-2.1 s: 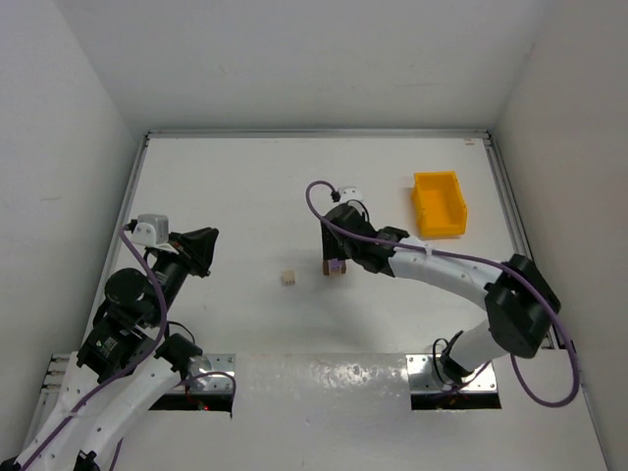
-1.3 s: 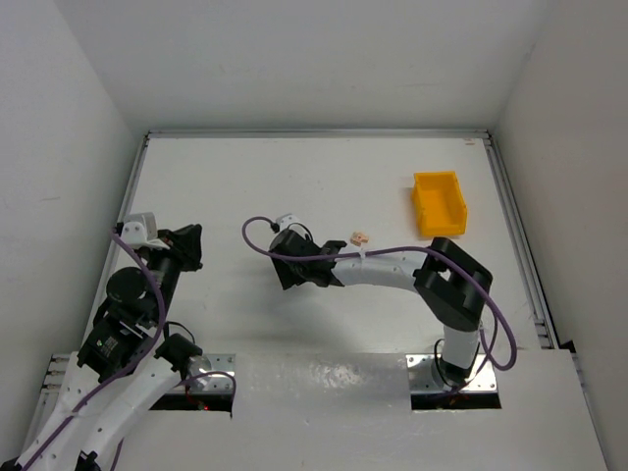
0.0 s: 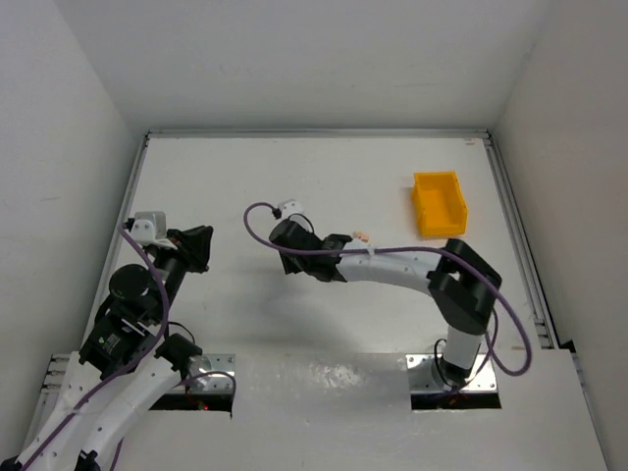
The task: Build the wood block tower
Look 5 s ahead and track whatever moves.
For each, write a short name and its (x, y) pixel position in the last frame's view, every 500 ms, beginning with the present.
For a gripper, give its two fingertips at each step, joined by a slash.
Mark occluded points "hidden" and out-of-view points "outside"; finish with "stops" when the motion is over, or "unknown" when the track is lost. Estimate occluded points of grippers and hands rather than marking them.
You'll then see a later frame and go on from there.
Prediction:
robot's right gripper: (288, 257)/(296, 254) (329, 240)/(338, 239) (334, 249)/(343, 248) (335, 254)/(343, 253) (333, 255)/(341, 254) (332, 255)/(340, 254) (333, 255)/(341, 254) (332, 255)/(341, 254) (330, 256)/(343, 254) (325, 253)/(342, 250) (360, 228)/(360, 228)

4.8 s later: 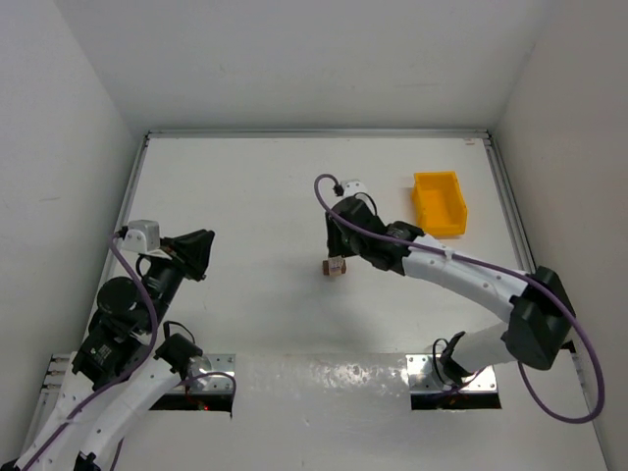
orange-patterned wooden piece: hidden (359, 238) (359, 238) (358, 237) (354, 236) (351, 236) (350, 236) hidden hidden (371, 218) (360, 226)
robot's left gripper: (210, 228)/(213, 229) (214, 226)/(217, 226) (213, 223)/(216, 223) (214, 223)/(217, 223) (214, 223)/(217, 223) (216, 223)/(219, 223) (217, 223)/(220, 223) (216, 223)/(219, 223) (218, 223)/(221, 223) (244, 211)/(253, 213) (309, 215)/(321, 219)
robot's right gripper: (331, 241)/(344, 239) (378, 247)/(378, 247) (371, 244)/(380, 239) (365, 236)/(375, 229) (360, 242)/(368, 236) (355, 240)/(370, 231) (345, 238)/(362, 226) (352, 236)/(362, 229) (363, 235)/(375, 230) (367, 223)/(380, 217) (354, 230)/(364, 220)

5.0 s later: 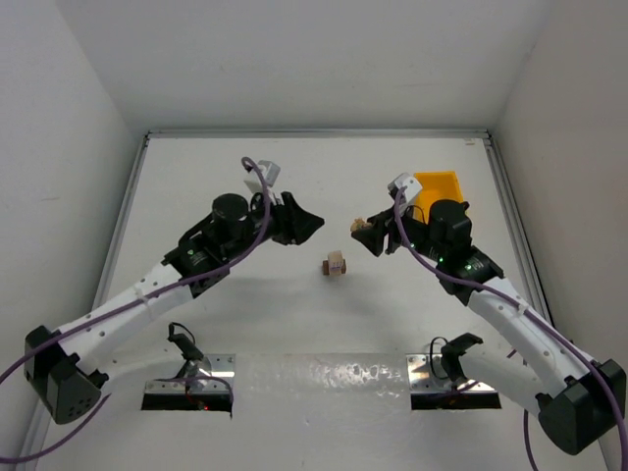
orange-patterned wooden piece: (360, 227) (351, 240) (348, 249) (340, 266) (337, 271) (338, 273) (337, 273) (335, 275) (318, 279) (305, 282) (311, 297)
robot's left gripper: (309, 215)/(321, 219) (330, 221)/(343, 224) (338, 229)/(351, 231) (333, 245)/(345, 247) (319, 264)/(330, 264) (329, 272)/(340, 271) (335, 272)/(339, 271) (334, 275)/(337, 275) (313, 275)/(316, 276) (304, 280)/(306, 283) (311, 297)/(312, 301)
robot's right gripper: (354, 230)/(364, 220) (344, 245)/(353, 234) (340, 251)/(348, 239) (333, 271)/(341, 257) (331, 278)/(338, 263) (328, 280)/(335, 265) (327, 281)/(334, 266) (327, 284)/(337, 263) (333, 283)/(336, 274) (325, 290)/(328, 277) (322, 300)/(320, 281)

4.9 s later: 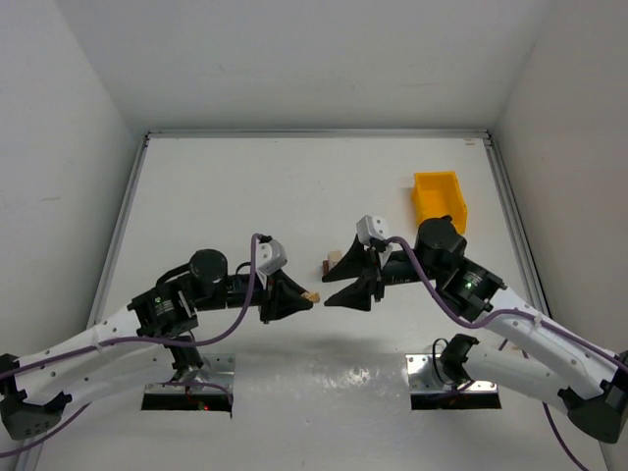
orange-patterned wooden piece: (310, 297) (316, 297) (316, 297) (316, 296) (315, 296) (316, 296) (319, 284) (337, 259) (339, 258) stops
robot's left gripper: (310, 297)/(311, 300) (317, 296)/(317, 300) (318, 296)/(318, 300) (318, 296)/(318, 300) (317, 289)/(320, 304) (308, 268)/(320, 302) (262, 226)/(291, 246) (240, 224)/(273, 237) (219, 224)/(255, 231) stops
robot's right gripper: (322, 299)/(321, 281) (321, 303)/(319, 289) (319, 300)/(318, 293) (319, 299)/(319, 296) (320, 299)/(319, 297) (320, 296)/(320, 294) (324, 283)/(325, 281) (342, 259)/(344, 257) (345, 255)/(346, 253) (349, 255)/(351, 254) (344, 254)/(345, 252)

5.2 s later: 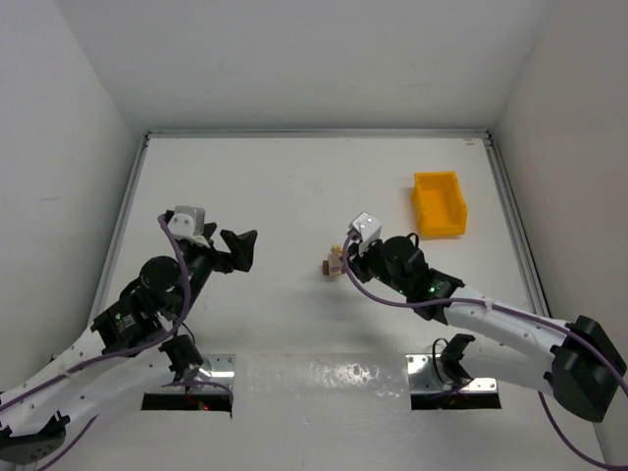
robot's right gripper: (342, 255)/(344, 253) (342, 257)/(343, 255) (341, 258)/(343, 256) (342, 258)/(343, 257) (341, 253)/(342, 252) (341, 253)/(343, 252) (340, 253)/(342, 252) (341, 256)/(343, 255) (340, 257)/(343, 255) (336, 261)/(347, 252) (329, 263)/(356, 242)

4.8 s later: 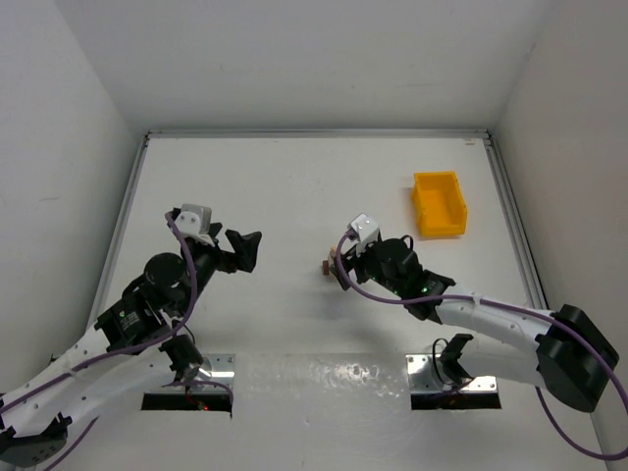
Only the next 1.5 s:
robot's right gripper: (330, 265)/(352, 247) (337, 251)/(366, 230) (412, 238)/(412, 238) (404, 269)/(421, 268)

